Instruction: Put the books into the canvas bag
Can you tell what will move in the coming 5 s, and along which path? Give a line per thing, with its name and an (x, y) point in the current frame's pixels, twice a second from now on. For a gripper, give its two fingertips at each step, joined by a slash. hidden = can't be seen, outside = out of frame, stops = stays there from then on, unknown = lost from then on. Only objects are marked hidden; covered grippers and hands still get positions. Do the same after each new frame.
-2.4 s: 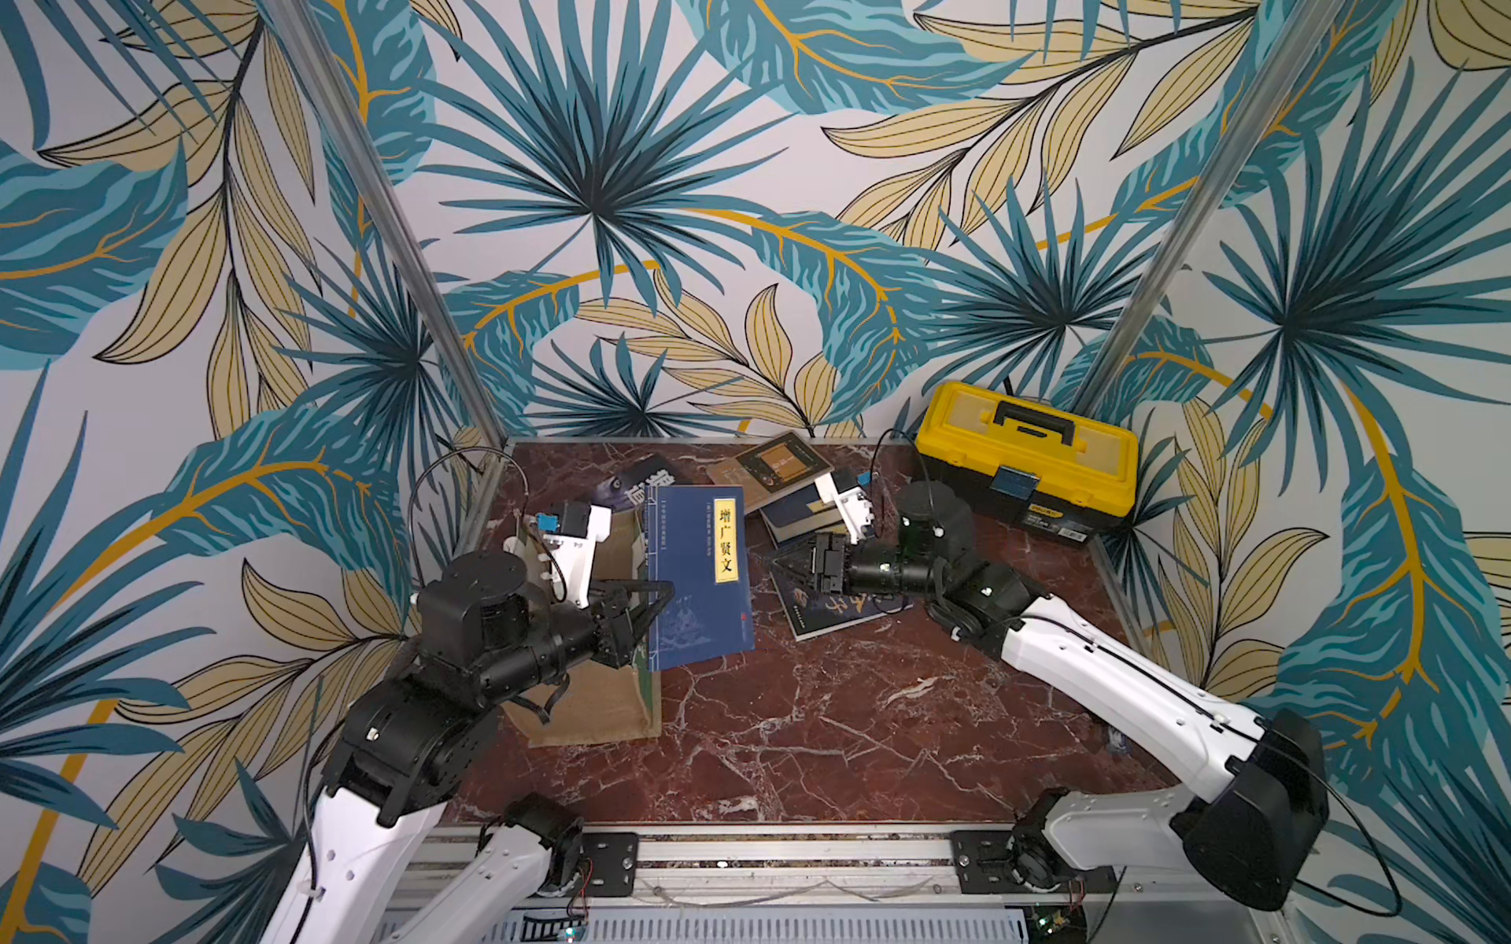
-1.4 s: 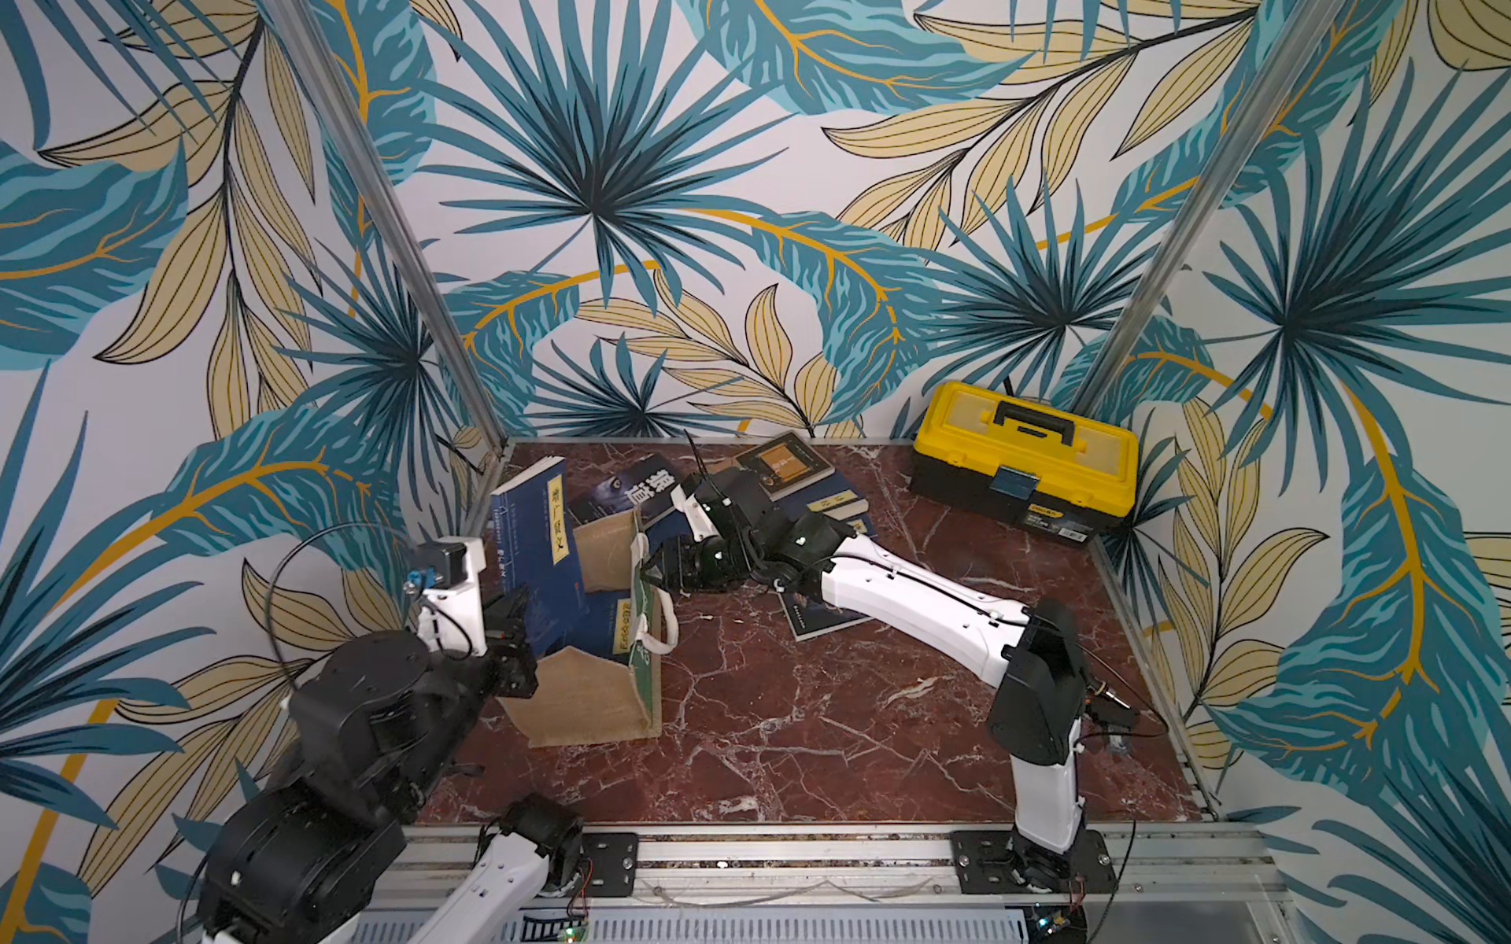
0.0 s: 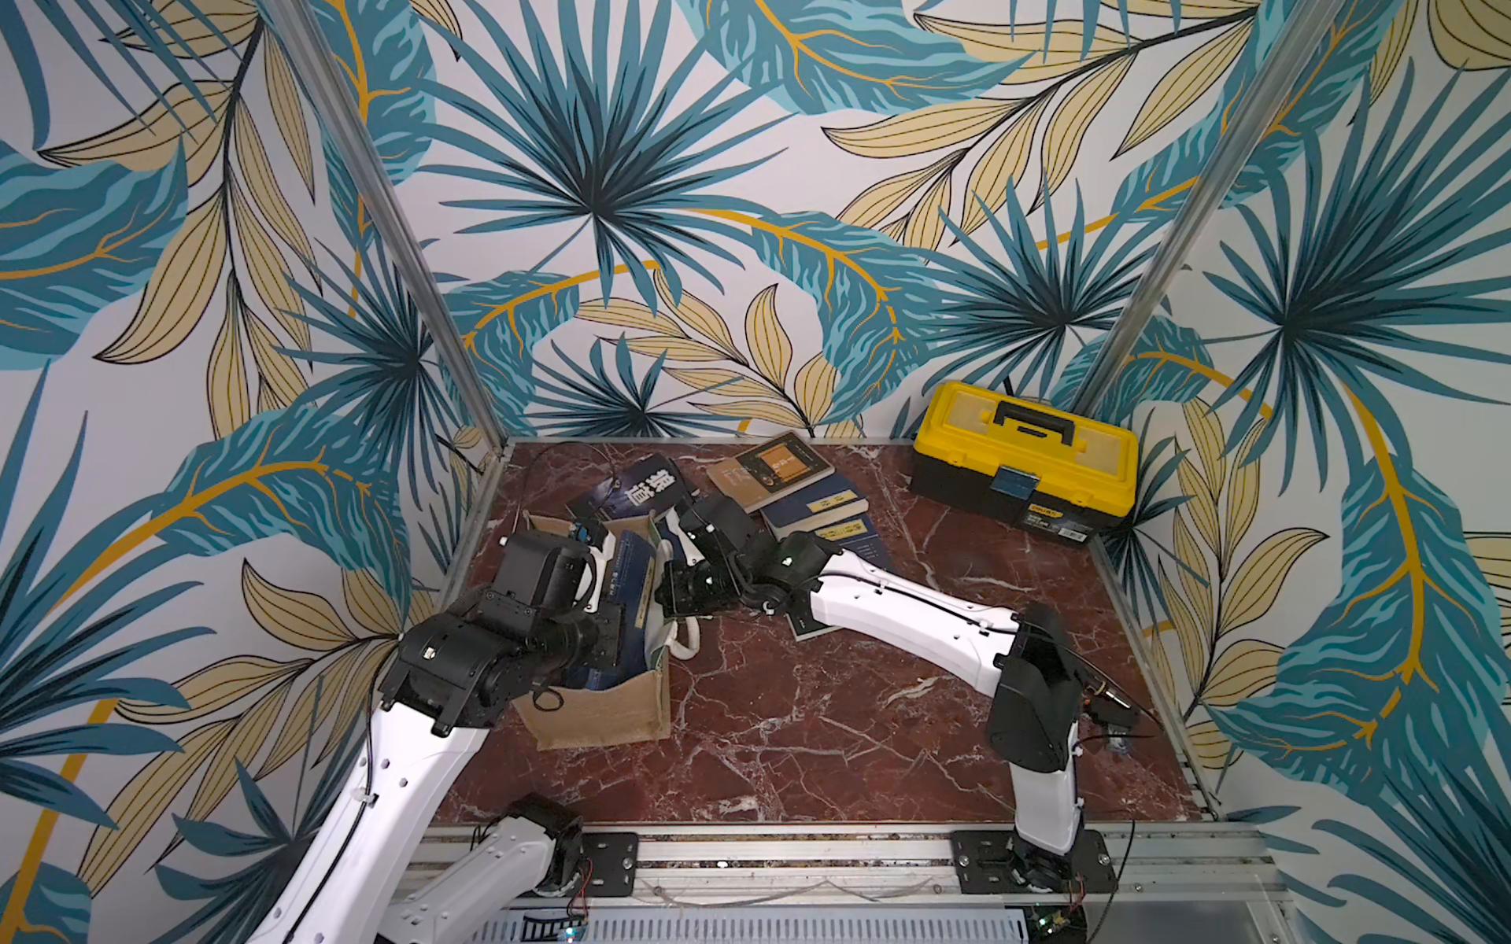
blue book with yellow label: (623, 607) (616, 611) (616, 611) (609, 616) (602, 621) stops
robot's left gripper: (614, 620)/(620, 621) (611, 625)/(617, 626) (615, 611)/(620, 610) (617, 617)/(621, 616) (588, 618)/(610, 612) (556, 589)/(590, 582) (607, 563)/(639, 559) (734, 541)/(765, 548) (807, 546)/(834, 554) (806, 574)/(832, 581) (790, 556)/(820, 563)
robot's right gripper: (658, 595)/(658, 595) (655, 597)/(656, 597) (652, 595)/(653, 595) (652, 594)/(653, 594) (652, 594)/(653, 594) (645, 590)/(658, 588) (683, 560)/(712, 555) (843, 574)/(873, 581) (888, 594)/(916, 609) (871, 608)/(896, 626) (870, 612)/(895, 631)

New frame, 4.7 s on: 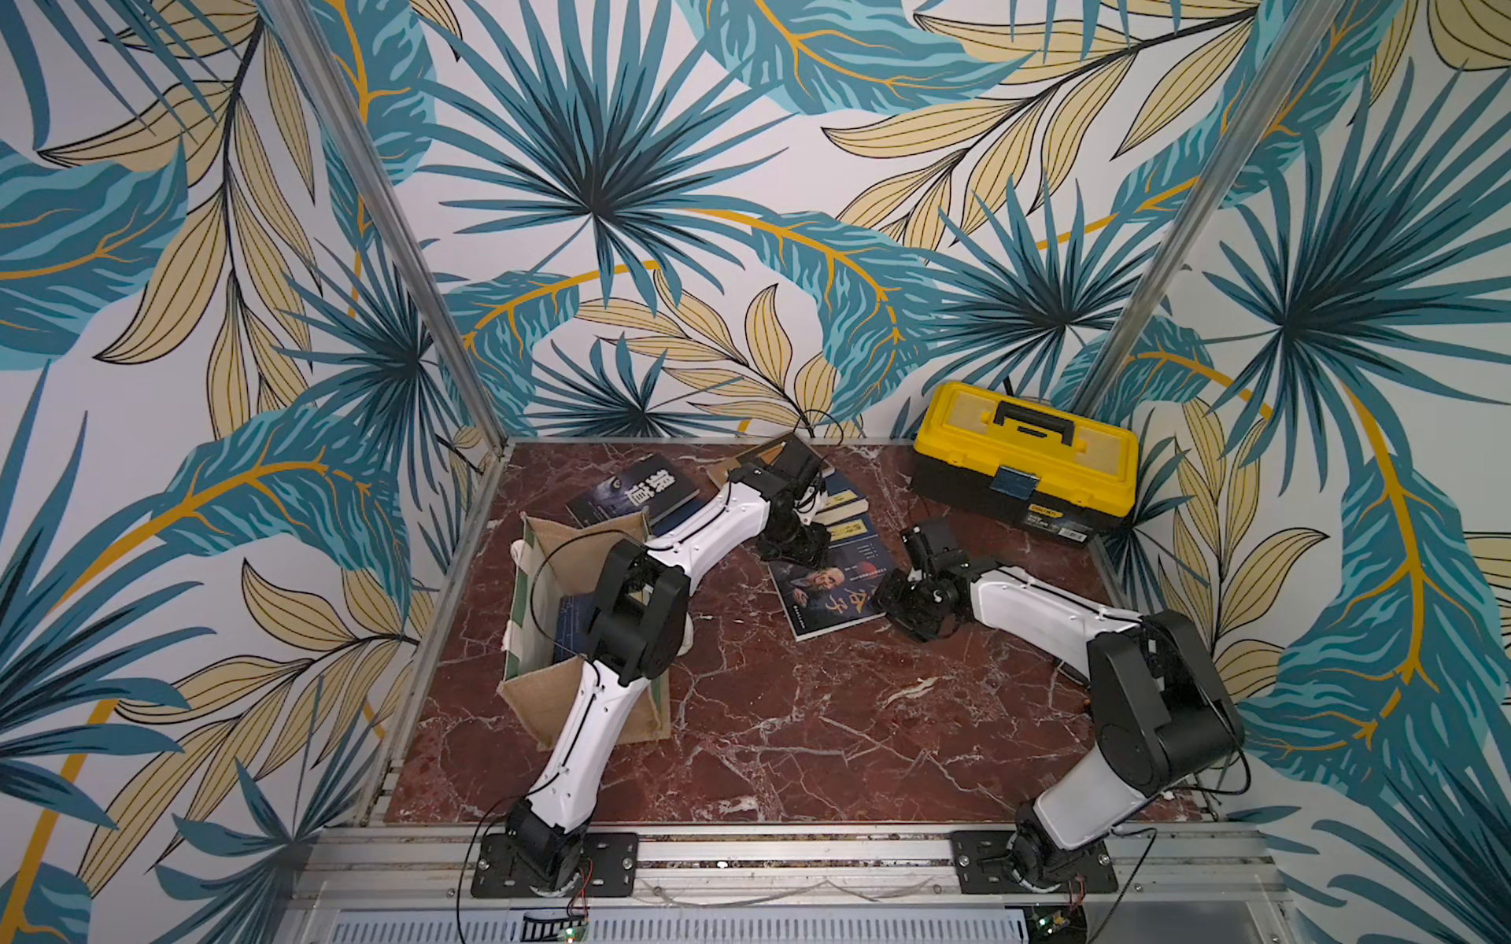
dark book with portrait cover: (841, 585) (841, 585) (862, 614) (868, 616) (869, 616) (869, 616) (870, 617) (876, 619) (884, 622) stops
robot's left gripper: (796, 558)/(825, 565) (793, 559)/(822, 565) (809, 634)/(839, 640) (836, 640)/(864, 637) (817, 626)/(843, 619) (814, 634)/(839, 624) (827, 640)/(847, 628) (831, 642)/(848, 633) stops
robot's right gripper: (868, 606)/(893, 624) (876, 611)/(902, 631) (893, 624)/(916, 644) (898, 640)/(912, 650) (900, 646)/(917, 657) (895, 645)/(910, 654) (893, 641)/(912, 653) (901, 647)/(916, 657) (899, 650)/(919, 663) (901, 662)/(918, 674) (901, 666)/(918, 678)

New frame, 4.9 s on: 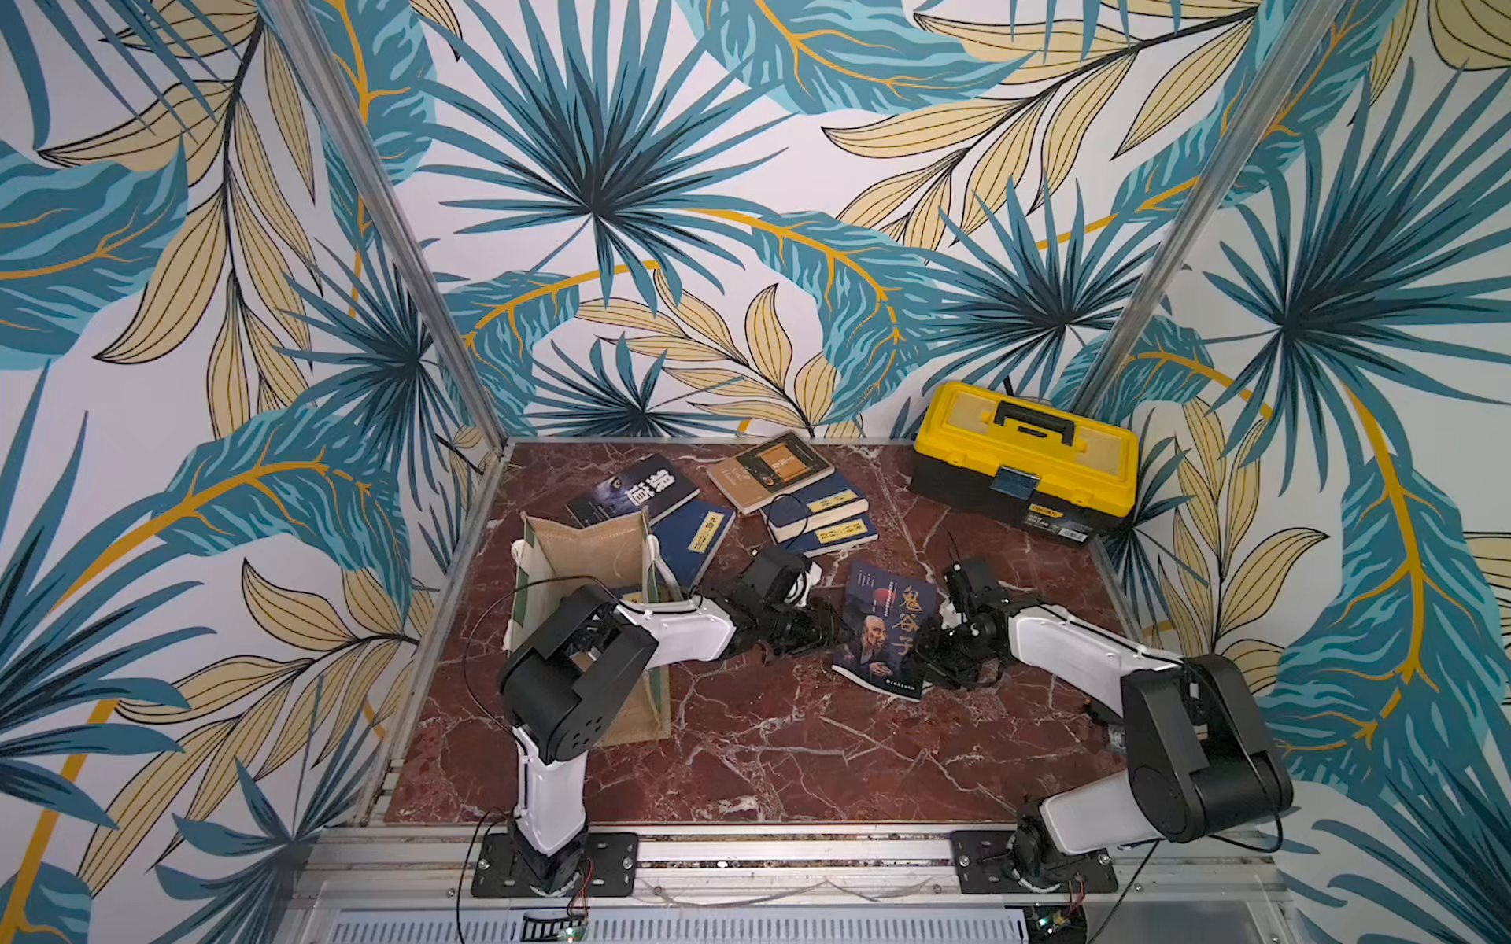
dark book with portrait cover: (885, 628) (882, 631) (879, 636) (848, 642) (834, 626) (821, 589) (789, 531) (786, 538) (772, 538) (766, 542) (765, 567)
robot's left gripper: (839, 644)/(856, 638) (831, 657)/(854, 649) (835, 661)/(848, 656) (844, 696)/(857, 691) (837, 689)/(843, 687) (815, 650)/(821, 651) (782, 622)/(787, 625) (779, 632)/(783, 635) (769, 634)/(772, 636) (767, 632)/(771, 634) (729, 600)/(751, 609)
robot's right gripper: (901, 665)/(917, 676) (903, 670)/(917, 679) (905, 671)/(920, 681) (868, 678)/(884, 687) (871, 657)/(893, 669) (881, 594)/(901, 604) (842, 531)/(852, 540) (824, 526)/(828, 531) (813, 526)/(815, 530) (808, 525)/(808, 526) (805, 549)/(806, 549)

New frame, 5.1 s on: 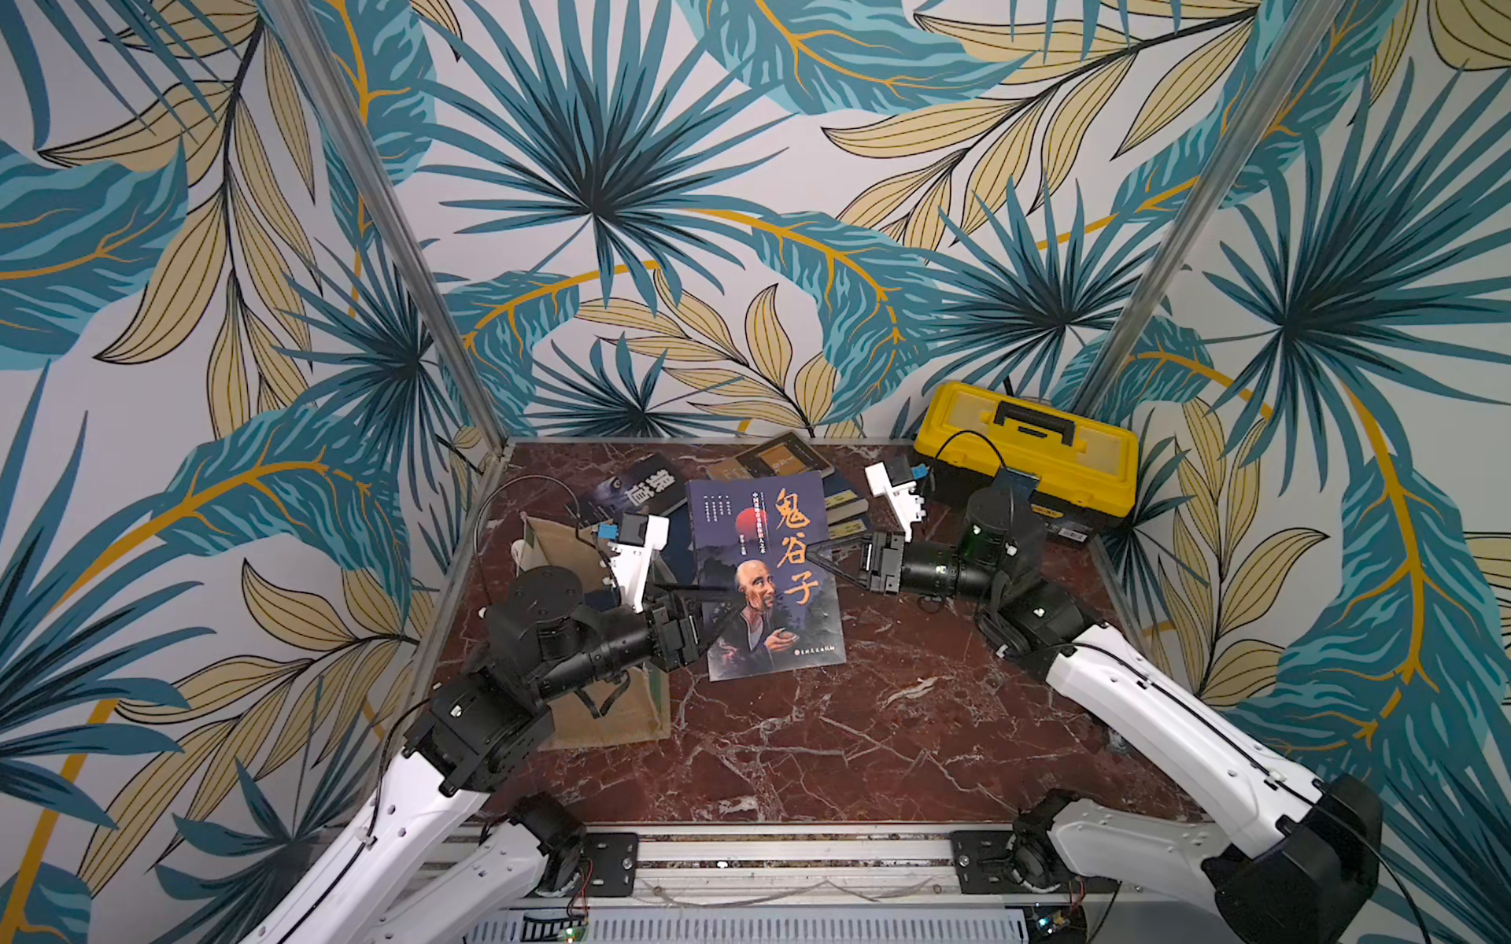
dark book with portrait cover: (765, 573) (762, 574) (652, 552) (586, 519) (595, 571) (593, 602) (594, 607) (595, 611) (596, 619) stops
robot's left gripper: (722, 591)/(743, 597) (737, 576)/(741, 576) (630, 556)/(638, 558) (579, 520)/(589, 522) (592, 569)/(601, 570) (589, 595)/(597, 596) (618, 587)/(624, 584) (608, 611)/(614, 608) (570, 590)/(601, 583) (626, 553)/(659, 554) (728, 581)/(758, 583)
robot's right gripper: (806, 551)/(808, 552) (804, 552)/(807, 553) (754, 531)/(768, 534) (652, 566)/(679, 565) (642, 594)/(664, 593) (646, 594)/(647, 594) (641, 593)/(642, 593) (642, 594)/(643, 594) (637, 596)/(651, 595) (705, 558)/(725, 561) (797, 572)/(817, 580)

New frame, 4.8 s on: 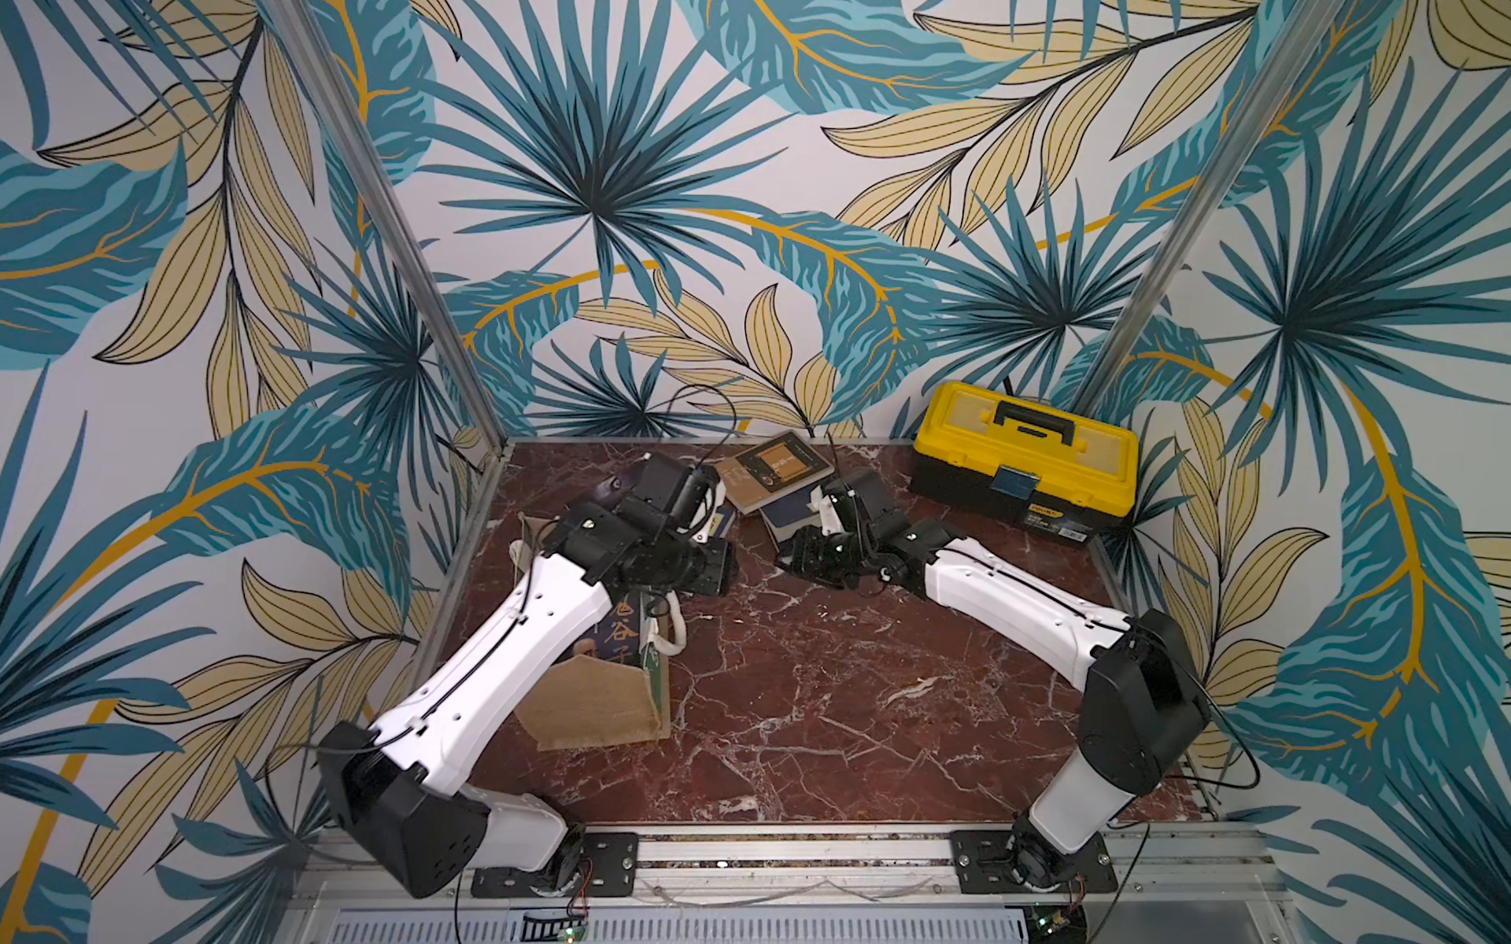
dark book with portrait cover: (595, 625) (586, 628) (581, 630) hidden hidden (491, 663) (491, 663) hidden hidden hidden hidden
blue book with yellow label: (687, 540) (687, 540) (685, 541) (682, 543) (680, 543) (678, 543) (692, 552) (715, 583) (684, 552) (653, 521) (503, 526)
tan canvas bag: (590, 642) (583, 645) (552, 654) (498, 669) stops
robot's left gripper: (704, 567)/(735, 572) (699, 599)/(728, 598) (610, 626)/(637, 615) (616, 570)/(644, 561) (635, 557)/(663, 548) (630, 552)/(658, 543) (658, 574)/(677, 566) (694, 612)/(708, 602) (703, 600)/(706, 598) (661, 556)/(665, 556) (494, 565)/(500, 564)
robot's right gripper: (775, 561)/(795, 568) (797, 571)/(817, 579) (763, 561)/(782, 569) (740, 565)/(760, 572) (713, 551)/(732, 558) (696, 554)/(714, 560) (717, 570)/(723, 572) (742, 611)/(746, 612) (746, 625)/(763, 628) (750, 552)/(772, 555) (592, 560)/(617, 557)

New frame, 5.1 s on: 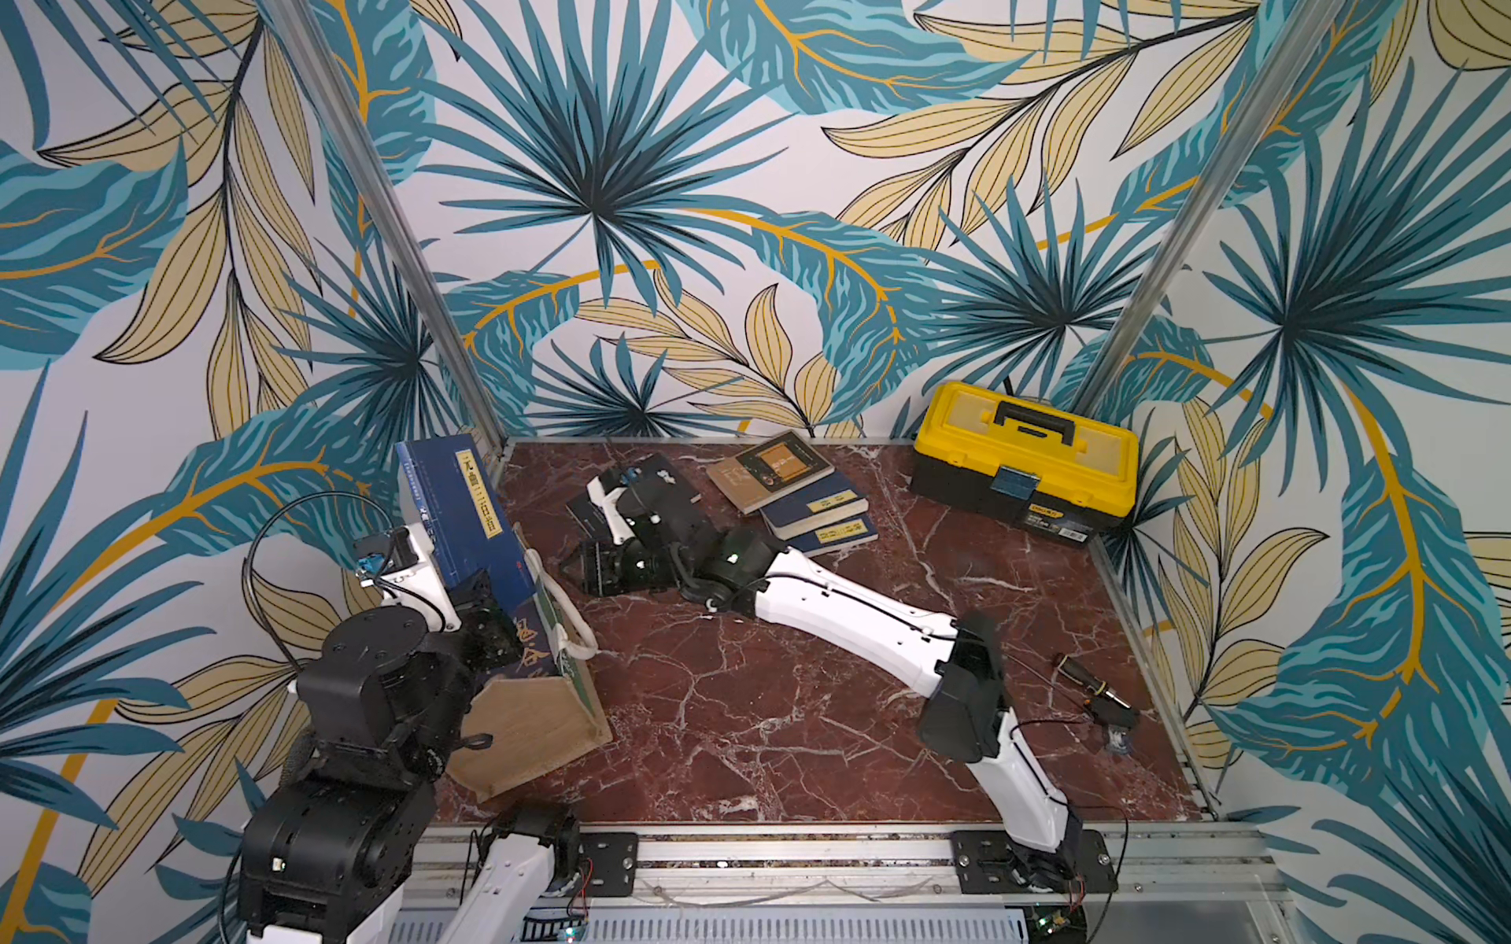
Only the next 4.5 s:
blue book with yellow label: (468, 529) (475, 538) (600, 535) (708, 541) (749, 566) (754, 588) (755, 607) stops
tan canvas bag: (496, 675) (496, 673) (617, 658) (705, 647) (730, 645) stops
robot's left gripper: (482, 574)/(488, 572) (486, 583)/(492, 582) (601, 570)/(605, 568) (701, 576)/(706, 576) (738, 604)/(743, 605) (739, 620)/(743, 621) (739, 645)/(744, 645) (755, 647)/(760, 647) (726, 639)/(749, 635) (722, 595)/(753, 596)
robot's right gripper: (559, 567)/(585, 564) (564, 597)/(565, 597) (694, 604)/(695, 603) (795, 602)/(796, 602) (830, 595)/(831, 595) (807, 590)/(808, 590) (803, 590)/(803, 590) (799, 590)/(799, 590) (795, 584)/(801, 585) (795, 557)/(806, 558)

